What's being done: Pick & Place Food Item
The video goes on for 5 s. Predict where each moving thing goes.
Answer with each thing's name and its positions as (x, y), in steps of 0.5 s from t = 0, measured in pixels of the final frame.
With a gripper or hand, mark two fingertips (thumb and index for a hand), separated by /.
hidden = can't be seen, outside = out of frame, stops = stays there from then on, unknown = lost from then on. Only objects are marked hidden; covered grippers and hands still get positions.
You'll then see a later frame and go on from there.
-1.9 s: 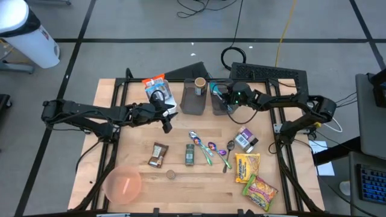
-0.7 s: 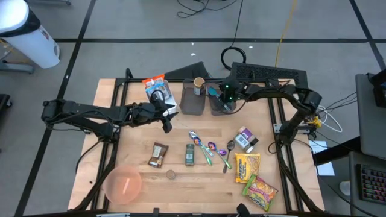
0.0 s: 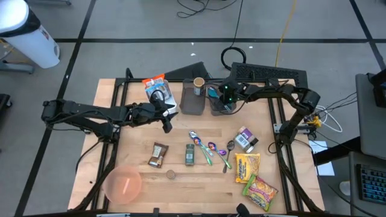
robot's left gripper: (176, 106)/(179, 112) (176, 106)/(179, 112) (175, 106)/(178, 113) (176, 110)/(179, 116) (186, 129)/(188, 135) (188, 136)/(191, 142) (181, 138)/(186, 143) (184, 150)/(190, 154) (183, 155)/(190, 158) (184, 152)/(191, 154) (183, 150)/(192, 151)
robot's right gripper: (219, 99)/(219, 99) (217, 99)/(220, 97) (216, 91)/(218, 88) (213, 109)/(214, 106) (217, 138)/(216, 133) (219, 151)/(216, 143) (220, 155)/(218, 145) (223, 162)/(220, 151) (224, 162)/(220, 151) (225, 162)/(222, 152) (231, 170)/(226, 160)

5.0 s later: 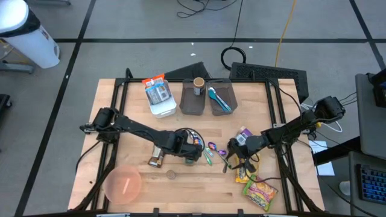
green spice bottle: (189, 155) (189, 155) (189, 155) (189, 155) (189, 155) hidden (191, 142) (211, 151) (218, 153) stops
robot's left gripper: (183, 150)/(192, 151) (185, 156)/(199, 157) (186, 161)/(197, 161) (186, 162)/(196, 161) (182, 161)/(190, 162) (170, 152)/(177, 155) (188, 147)/(195, 152) (209, 153)/(214, 161) (214, 155)/(217, 163) (209, 157)/(212, 166) (207, 156)/(209, 164)
robot's right gripper: (231, 170)/(226, 160) (232, 171)/(226, 161) (232, 171)/(226, 161) (231, 170)/(225, 161) (231, 170)/(225, 161) (224, 162)/(219, 152) (225, 160)/(219, 150) (227, 158)/(220, 149) (222, 157)/(216, 147) (217, 162)/(212, 152) (215, 162)/(211, 152)

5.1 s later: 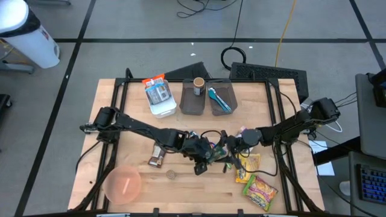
green spice bottle: (218, 154) (216, 154) (216, 154) (217, 141) (222, 117) (211, 89) (197, 74) (192, 76) (190, 81) (189, 80) (190, 84)
human hand: outside outside outside outside outside outside (215, 216)/(217, 211) (206, 214)/(209, 209) (198, 213)/(202, 207) (198, 208)/(202, 202) (199, 210)/(201, 204)
robot's left gripper: (207, 156)/(209, 163) (207, 156)/(209, 164) (207, 154)/(210, 164) (198, 136)/(201, 152) (174, 120)/(177, 137) (174, 124)/(176, 139) (174, 127)/(176, 141) (175, 126)/(177, 140) (179, 131)/(180, 145) stops
robot's right gripper: (214, 161)/(210, 151) (214, 160)/(211, 152) (214, 159)/(211, 152) (217, 144)/(215, 137) (224, 121)/(225, 113) (212, 92)/(214, 84) (197, 75)/(198, 68) (194, 76)/(195, 70) (189, 84)/(189, 77) (188, 81)/(188, 74) (188, 86)/(189, 79)

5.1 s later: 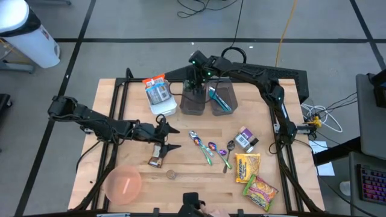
green spice bottle: (190, 84) (189, 94) (192, 91) (195, 90) (198, 93) (200, 95) stops
human hand: (199, 211)/(201, 205) outside outside outside (211, 216)/(213, 212) (213, 216)/(215, 210) (213, 215)/(215, 210) (213, 215)/(216, 209) (213, 214)/(216, 208) outside outside
robot's left gripper: (180, 133)/(181, 146) (181, 115)/(184, 129) (178, 97)/(182, 111) (178, 109)/(181, 122) (183, 118)/(185, 132) (184, 122)/(186, 136) (185, 125)/(186, 138) (185, 125)/(186, 138) (185, 126)/(186, 140) (185, 126)/(186, 140) (169, 126)/(170, 139)
robot's right gripper: (189, 88)/(189, 82) (189, 99)/(188, 93) (190, 104)/(189, 97) (196, 92)/(196, 85) (200, 98)/(200, 92) (200, 99)/(200, 92) (200, 98)/(201, 92) (201, 97)/(201, 90) (200, 96)/(201, 89) (202, 94)/(203, 85) (203, 95)/(204, 86)

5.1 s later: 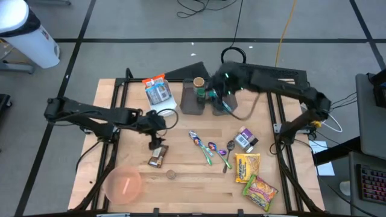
brown snack bar packet: (158, 155) (158, 155) (158, 155) (158, 155) (160, 154) (164, 151) (168, 149) (179, 145) (192, 140) stops
robot's left gripper: (164, 127)/(166, 140) (152, 138)/(156, 150) (148, 134)/(156, 142) (153, 142)/(160, 147) (154, 145)/(161, 149) (155, 147)/(159, 149) (165, 143)/(165, 143) (181, 133)/(181, 133) (189, 136)/(189, 136) stops
robot's right gripper: (203, 102)/(204, 92) (208, 135)/(206, 125) (207, 151)/(206, 142) (210, 160)/(207, 150) (210, 160)/(207, 150) (210, 160)/(207, 150) (210, 159)/(207, 149) (208, 151)/(207, 140) (203, 146)/(202, 135) (202, 143)/(202, 132) (202, 140)/(202, 135)

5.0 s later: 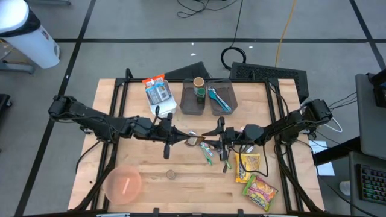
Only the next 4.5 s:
brown snack bar packet: (195, 140) (195, 139) (195, 139) (191, 135) (188, 134) (188, 133) (188, 130) (188, 130) (186, 117) (185, 90)
robot's left gripper: (191, 137)/(191, 137) (191, 137)/(191, 138) (192, 127)/(191, 137) (188, 120)/(189, 130) (186, 122)/(187, 132) (185, 122)/(186, 129) (184, 124)/(184, 125) (184, 127)/(184, 127) (182, 114)/(182, 114) (183, 85)/(183, 85)
robot's right gripper: (202, 140)/(202, 135) (202, 138)/(202, 138) (200, 138)/(200, 138) (195, 132)/(195, 132) (192, 133)/(192, 133) (191, 129)/(191, 129) (191, 128)/(191, 128) (191, 129)/(191, 127) (196, 129)/(195, 119) (210, 129)/(210, 120)

